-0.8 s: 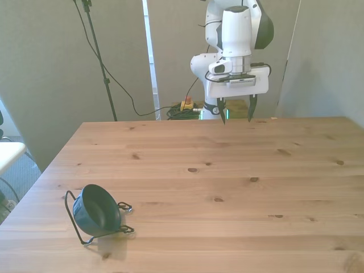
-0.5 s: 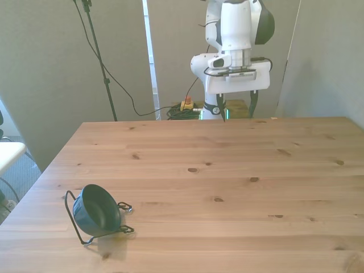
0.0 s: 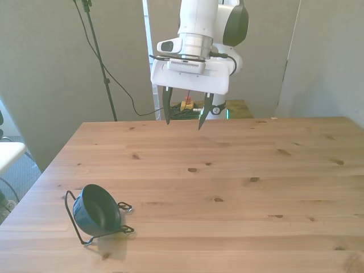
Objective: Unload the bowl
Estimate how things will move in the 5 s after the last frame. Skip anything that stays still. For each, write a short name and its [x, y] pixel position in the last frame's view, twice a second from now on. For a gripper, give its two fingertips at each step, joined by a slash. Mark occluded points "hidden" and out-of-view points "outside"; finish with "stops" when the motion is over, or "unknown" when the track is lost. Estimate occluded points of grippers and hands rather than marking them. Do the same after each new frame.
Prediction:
blue bowl: [97, 210] [97, 210] [97, 210] [97, 210] [97, 210] [97, 210] [97, 210] [99, 209] [99, 209] [99, 204] [122, 180]
gripper: [177, 119]/[206, 123] [140, 139]/[170, 150] [88, 152]/[116, 170] [71, 166]/[96, 185] [70, 179]/[97, 200] [76, 186]/[103, 207] [78, 189]/[105, 211] [82, 192]/[103, 209] [86, 193]/[92, 198] [94, 181]/[94, 181] [114, 153]/[114, 153]

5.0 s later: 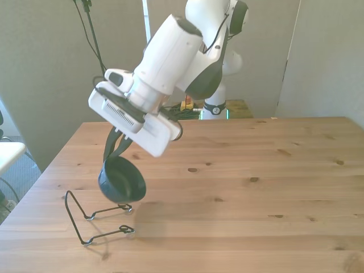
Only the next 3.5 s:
blue bowl: [122, 180] [204, 174] [215, 157] [216, 163] [214, 177] [214, 180] stops
gripper: [114, 153]/[114, 153] [184, 159]/[184, 159] [197, 144]/[197, 144] [195, 155]/[195, 155] [193, 175]/[193, 175] [193, 176]/[193, 176] [185, 172]/[193, 172] [181, 140]/[205, 139]

